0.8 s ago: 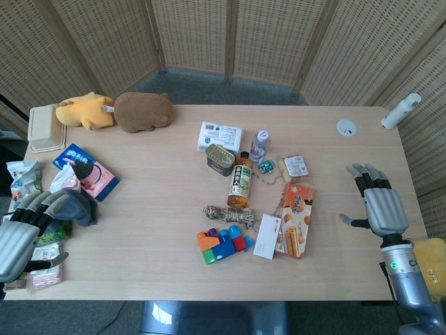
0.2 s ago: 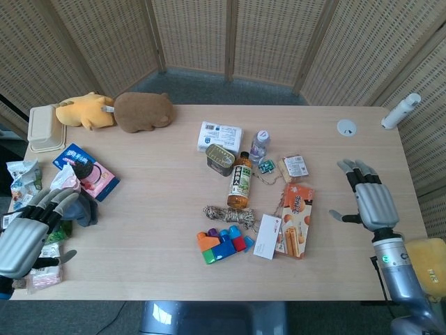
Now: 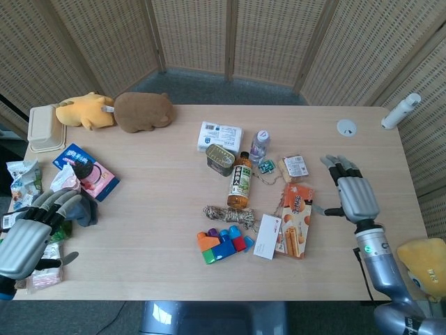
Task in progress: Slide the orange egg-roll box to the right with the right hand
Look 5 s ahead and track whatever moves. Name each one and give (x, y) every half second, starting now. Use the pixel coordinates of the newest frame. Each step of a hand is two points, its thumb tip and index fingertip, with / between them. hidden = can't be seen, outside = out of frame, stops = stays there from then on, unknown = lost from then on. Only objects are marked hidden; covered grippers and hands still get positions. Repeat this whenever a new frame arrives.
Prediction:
orange egg-roll box: (295, 221) (295, 221) (295, 221) (295, 221) (298, 221) (321, 216) (325, 214) (325, 214) (325, 214) (325, 214) (322, 210)
right robot hand: (312, 206)/(321, 158) (274, 200)/(284, 158) (279, 195)/(284, 155) (281, 207)/(277, 167) (287, 206)/(280, 162) (332, 202)/(332, 161) (346, 202)/(344, 158) (347, 224)/(346, 179) (342, 231)/(343, 189) (337, 234)/(339, 193) (330, 227)/(332, 191)

